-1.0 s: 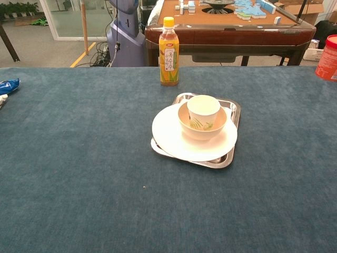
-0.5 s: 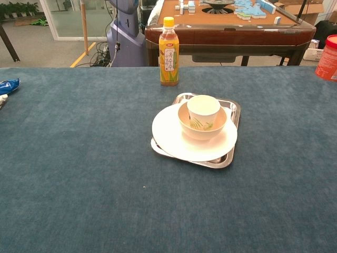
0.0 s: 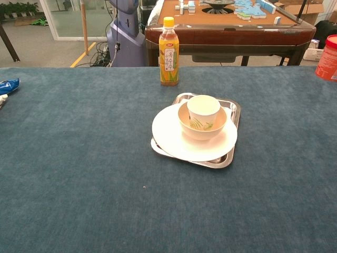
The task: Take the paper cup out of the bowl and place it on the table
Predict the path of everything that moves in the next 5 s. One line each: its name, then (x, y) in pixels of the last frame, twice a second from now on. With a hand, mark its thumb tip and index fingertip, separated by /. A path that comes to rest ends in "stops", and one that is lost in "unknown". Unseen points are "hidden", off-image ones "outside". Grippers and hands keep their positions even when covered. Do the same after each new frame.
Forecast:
white paper cup with green leaf print: (203, 114) (203, 114) (203, 114) (203, 114) (203, 114) (203, 114) (203, 114) (203, 114) (207, 113) (209, 109) (202, 95)
five-fingered robot hand: outside (301, 95)/(296, 73) (274, 99)/(264, 77) (245, 105)/(235, 86) (223, 107)/(217, 93) (218, 114)/(212, 102) (216, 117)/(211, 108) (214, 117)/(212, 111) (213, 115)/(215, 110) (212, 112)/(216, 106) (205, 100)/(211, 94)

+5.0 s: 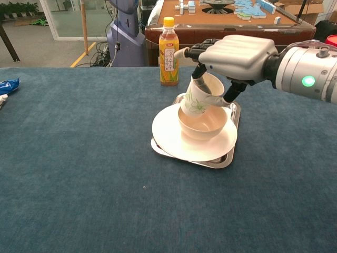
white paper cup with green leaf print: (202, 95) (196, 104) (201, 133) (210, 160) (214, 174) (216, 179) (214, 183) stops
five-fingered robot hand: (205, 100)/(211, 94) (202, 110)/(207, 103) (210, 140)/(214, 132) (221, 167)/(224, 159) (224, 182)/(227, 174) (225, 187)/(229, 179) (231, 194)/(210, 181) (244, 185)/(207, 165) (266, 147)/(232, 123) (290, 108)/(261, 82) outside

